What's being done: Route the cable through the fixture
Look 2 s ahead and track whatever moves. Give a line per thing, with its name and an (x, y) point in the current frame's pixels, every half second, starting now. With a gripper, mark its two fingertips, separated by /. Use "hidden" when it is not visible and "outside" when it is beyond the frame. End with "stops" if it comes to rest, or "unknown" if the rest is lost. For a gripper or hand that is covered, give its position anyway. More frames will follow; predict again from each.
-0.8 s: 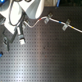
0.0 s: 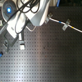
robot's right gripper: (26, 26)/(26, 25) (25, 24)/(25, 23) (24, 24)/(24, 23) (23, 23)/(23, 22) (22, 22)/(23, 22)

